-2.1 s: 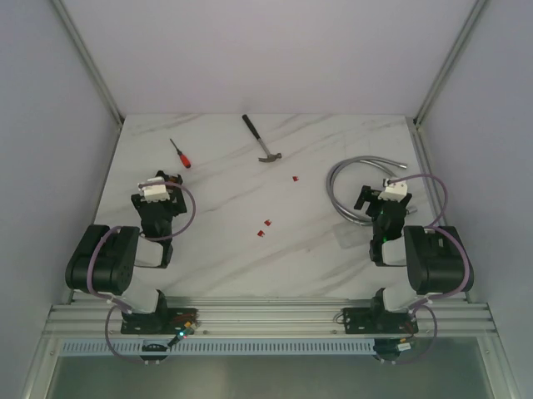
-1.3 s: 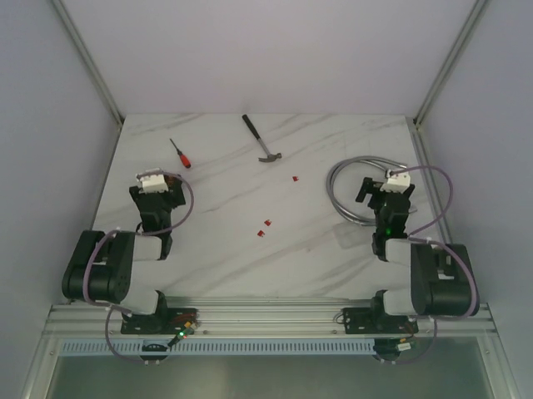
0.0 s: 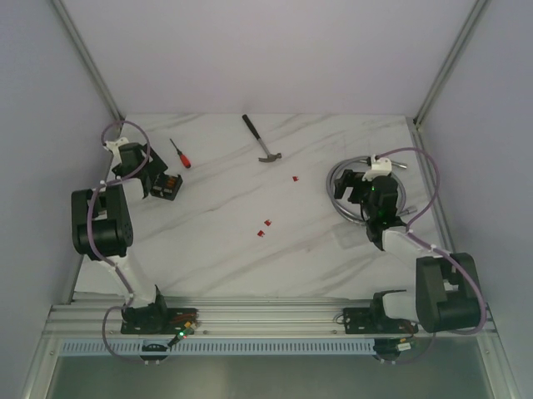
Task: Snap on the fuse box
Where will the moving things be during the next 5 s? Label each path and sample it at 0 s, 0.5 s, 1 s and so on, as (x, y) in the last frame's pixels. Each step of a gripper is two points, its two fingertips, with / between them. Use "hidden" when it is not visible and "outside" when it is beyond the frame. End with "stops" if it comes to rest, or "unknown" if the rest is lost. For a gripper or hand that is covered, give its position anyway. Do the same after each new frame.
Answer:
black fuse box: (167, 186) (172, 185) (186, 184) (218, 192) (251, 201) (266, 211) (275, 217) (271, 212) stops
small red fuse: (267, 223) (267, 223) (267, 223) (267, 223) (267, 223) (270, 225) (277, 234) stops
robot's left gripper: (141, 179)/(160, 165) (158, 183)/(179, 171) (174, 183)/(196, 175) (207, 185)/(229, 184) (245, 191)/(266, 199) (264, 200)/(282, 212) (272, 206)/(289, 220) (266, 199)/(284, 213) (258, 193)/(279, 204) (241, 201)/(264, 203) (244, 206)/(266, 207)
robot's right gripper: (336, 180)/(362, 181) (333, 182)/(358, 183) (331, 183)/(356, 184) (330, 184)/(354, 184) (324, 188)/(348, 187) (317, 190)/(341, 188) (310, 190)/(334, 187) (302, 187)/(326, 183) (293, 173)/(310, 169) (287, 173)/(294, 170) (291, 185)/(297, 184)

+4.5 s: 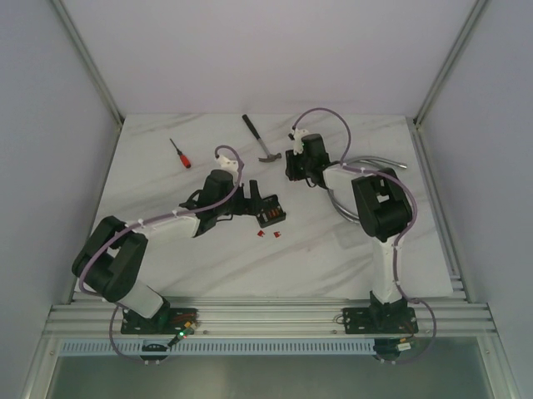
robot's left gripper: (241, 201)/(264, 203) (244, 206)/(266, 207) (249, 208)/(271, 208) (258, 205)/(279, 205) (258, 200)/(279, 201) (254, 199)/(275, 199) (254, 199)/(275, 199) (256, 199)/(277, 198) (259, 197)/(276, 195) (268, 193)/(279, 189) (271, 193)/(276, 190)
robot's right gripper: (287, 173)/(294, 171) (291, 186)/(297, 184) (292, 198)/(299, 197) (300, 196)/(312, 194) (301, 197)/(313, 194) (301, 198)/(309, 195) (301, 198)/(307, 196) (302, 200)/(307, 198) (294, 194)/(298, 191) (279, 196)/(283, 193) (274, 196)/(277, 192)

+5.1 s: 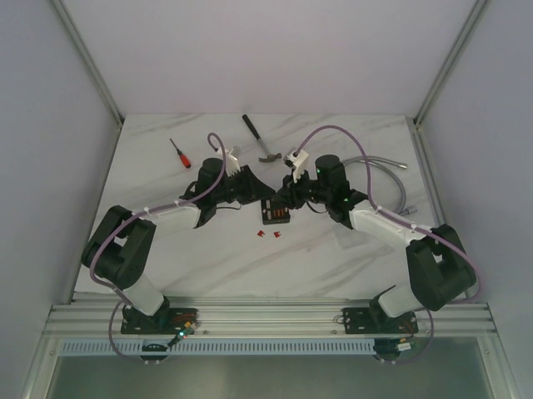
robot's left gripper: (271, 193)/(275, 192) (273, 192)/(273, 192) (268, 186)/(268, 186) (260, 172)/(260, 172) (262, 170)/(262, 170) (261, 170)/(261, 170) (247, 184)/(253, 178) (245, 212)/(260, 204) (259, 215)/(274, 208) (270, 219)/(286, 214) (236, 210)/(256, 205)
robot's right gripper: (273, 197)/(277, 193) (272, 197)/(274, 193) (267, 191)/(275, 184) (264, 178)/(268, 175) (263, 176)/(264, 174) (263, 175)/(263, 175) (263, 183)/(264, 183) (279, 186)/(280, 186) (283, 192)/(285, 192) (286, 199)/(287, 199) (281, 198)/(282, 198)

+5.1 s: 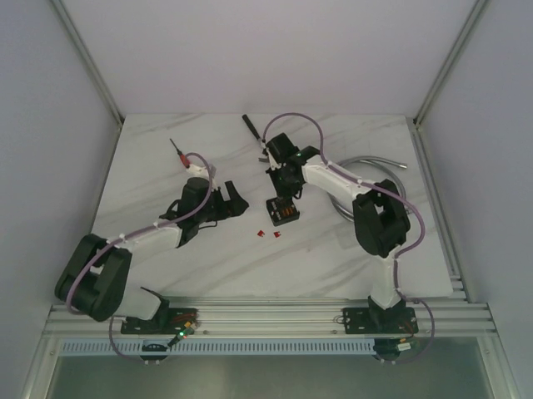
robot's left gripper: (225, 208)/(247, 204) (208, 206)/(232, 201) stops

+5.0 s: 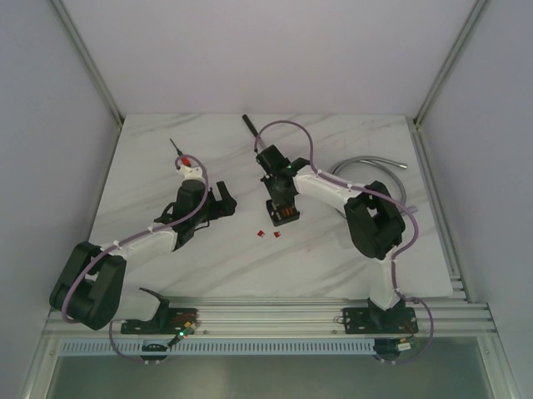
robot's left gripper: (211, 206)/(235, 202) (211, 206)/(235, 202) (212, 208)/(235, 203) (213, 208)/(236, 203) (218, 206)/(240, 201) (224, 215)/(245, 210) (225, 222)/(246, 217) (223, 222)/(244, 217) (217, 219)/(239, 213) stops
robot's right gripper: (281, 206)/(282, 206) (280, 206)/(281, 206) (280, 207)/(281, 207) (280, 205)/(280, 205) (265, 201)/(275, 197) (274, 228)/(287, 223) (270, 236)/(280, 232) (261, 222)/(273, 216) (266, 212)/(279, 206) (269, 224)/(282, 220) (271, 231)/(283, 229)

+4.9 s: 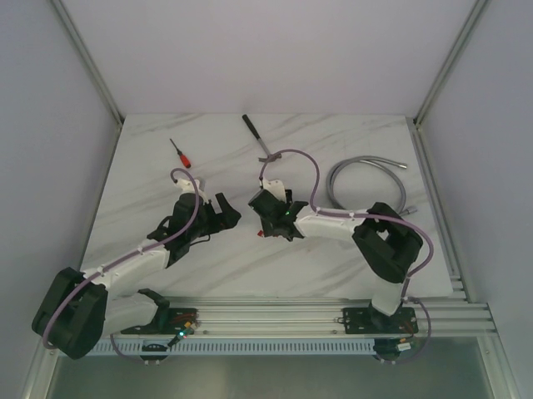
robot's left gripper: (216, 220)/(239, 214) (217, 220)/(239, 214) (217, 220)/(239, 214) (217, 220)/(239, 214) (218, 220)/(240, 215) (218, 221)/(240, 215) (220, 222)/(242, 217) (231, 221)/(251, 217) (247, 222)/(261, 217) (258, 219)/(264, 216) (258, 219)/(262, 216)
robot's right gripper: (270, 228)/(283, 226) (276, 234)/(288, 231) (277, 235)/(288, 232) (275, 235)/(284, 231) (276, 235)/(283, 231) (275, 236)/(282, 232) (277, 235)/(282, 233) (278, 240)/(282, 238) (269, 234)/(273, 230) (263, 227)/(267, 223) (261, 224)/(264, 221)

